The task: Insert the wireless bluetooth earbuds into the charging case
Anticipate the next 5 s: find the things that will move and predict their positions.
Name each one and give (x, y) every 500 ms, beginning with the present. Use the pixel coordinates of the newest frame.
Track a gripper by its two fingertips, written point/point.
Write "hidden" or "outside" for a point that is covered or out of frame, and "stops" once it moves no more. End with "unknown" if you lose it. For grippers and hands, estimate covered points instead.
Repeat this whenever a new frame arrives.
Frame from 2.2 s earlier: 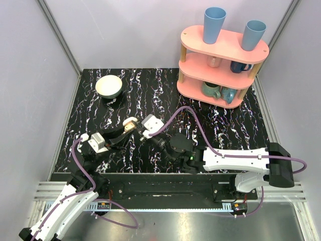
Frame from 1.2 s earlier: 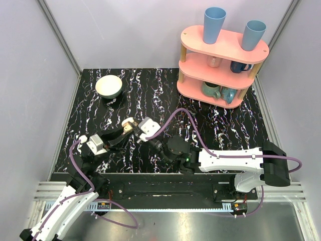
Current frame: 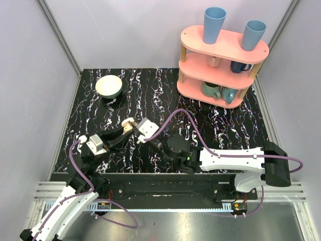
cream charging case: (128, 125) (128, 124) (128, 124) (127, 124) (124, 124) (119, 126) stops
left gripper: (124, 127)/(131, 131) (124, 127)/(131, 130) (124, 127)/(131, 130) (123, 126)/(130, 130) (120, 127)/(128, 130) (115, 129)/(123, 132) stops
right gripper: (129, 124)/(131, 122) (129, 126)/(134, 122) (128, 129)/(138, 122) (136, 127)/(146, 112) (155, 115)/(152, 98) (159, 110)/(159, 97) (141, 115)/(143, 105) (129, 120)/(131, 110) (126, 127)/(125, 117) (124, 133)/(121, 124) (124, 135)/(121, 129)

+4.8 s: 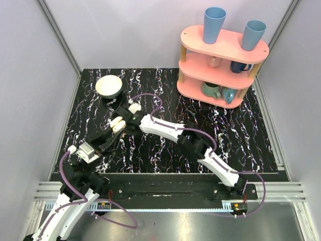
right gripper: (124, 135)/(121, 128) (124, 135)/(121, 130) (124, 135)/(122, 130) (124, 135)/(122, 131) (123, 135)/(122, 132) (123, 135)/(122, 132) (124, 133)/(123, 130) (127, 128)/(126, 125) stops

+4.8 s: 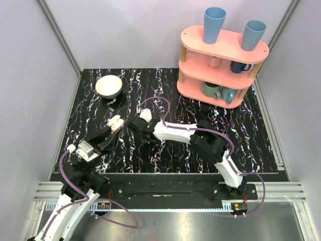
right gripper: (129, 127)/(128, 125) (129, 127)/(128, 125) (128, 127)/(127, 125) (128, 127)/(127, 125) (130, 128)/(129, 125) (131, 128)/(130, 126) (131, 128)/(130, 126) (132, 128)/(131, 125) (133, 128)/(132, 125) (138, 126)/(137, 123) (150, 121)/(150, 119)

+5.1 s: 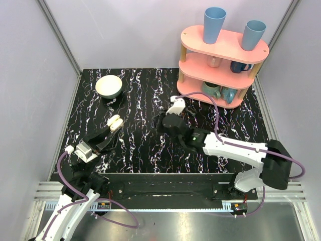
cream earbud: hidden (144, 105) (134, 109) (125, 113) (117, 117) (115, 119) (113, 121) (112, 122) stops
right gripper: (154, 119)/(154, 117) (146, 111)/(148, 108) (133, 111)/(135, 109) (124, 115)/(126, 112) (116, 118)/(119, 116) (114, 120)/(116, 118) (112, 122)/(114, 120) (112, 123)/(114, 121) (111, 124)/(113, 121) (111, 124)/(114, 121) (109, 126)/(117, 120)

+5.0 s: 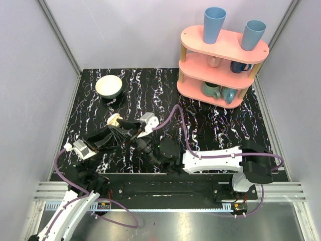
cream charging case: (114, 121) (116, 122) (121, 125) (127, 125) (131, 129) (139, 131) (139, 133) (142, 125) (148, 124) (141, 125) (139, 131)
left gripper: (110, 125)/(119, 128) (112, 126)/(120, 128) (117, 127)/(125, 130) (122, 127)/(130, 131) (126, 131)/(133, 135) (134, 133)/(141, 137) (134, 133)/(142, 138) (138, 125)/(144, 130) (146, 122)/(149, 127) (140, 122)/(142, 127) (138, 129)/(140, 133)
right gripper: (109, 127)/(117, 119) (123, 120)/(135, 110) (144, 122)/(154, 113) (166, 132)/(163, 112) (152, 119)/(148, 104) (147, 119)/(141, 106) (144, 130)/(137, 118) (155, 130)/(151, 117) (181, 130)/(179, 115) (177, 133)/(176, 118) (175, 133)/(173, 119)

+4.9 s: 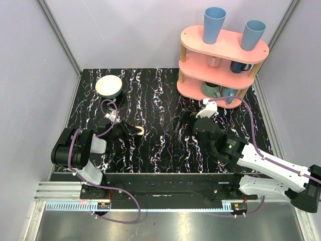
black charging case: hidden hidden hidden hidden hidden hidden hidden (186, 119) (179, 131) (174, 141) (173, 144)
left gripper: (138, 129)/(140, 133) (137, 129)/(138, 133) (133, 129)/(130, 136) (130, 118)/(123, 129) (132, 119)/(122, 130) (134, 124)/(122, 133) (133, 123)/(121, 133) (133, 123)/(121, 133) (132, 121)/(119, 131) (131, 119)/(118, 130) (130, 119)/(117, 130)
right gripper: (175, 133)/(174, 119) (174, 133)/(172, 119) (174, 132)/(173, 119) (181, 123)/(183, 107) (184, 119)/(183, 102) (184, 118)/(181, 102) (183, 121)/(184, 108) (183, 124)/(186, 114) (178, 136)/(180, 126) (175, 146)/(173, 136) (176, 148)/(168, 138)

